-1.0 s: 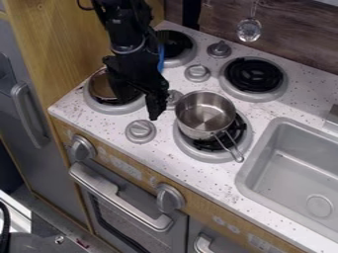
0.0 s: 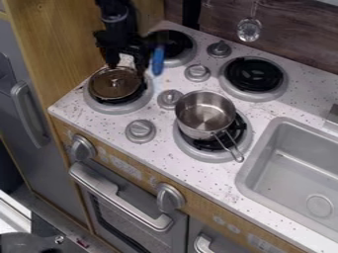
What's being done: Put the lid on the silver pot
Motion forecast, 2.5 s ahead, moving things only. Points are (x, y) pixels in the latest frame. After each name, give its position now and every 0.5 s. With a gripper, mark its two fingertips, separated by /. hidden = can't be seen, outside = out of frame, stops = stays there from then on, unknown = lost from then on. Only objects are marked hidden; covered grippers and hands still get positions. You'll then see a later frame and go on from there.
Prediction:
round metal lid: (115, 84) (115, 84) (115, 84) (147, 61) (171, 63) (185, 103)
black robot gripper: (112, 68)/(141, 76) (104, 79)/(129, 85) (109, 83)/(121, 86) (140, 60)/(152, 64) (165, 62)/(176, 66) (180, 101)/(190, 104)

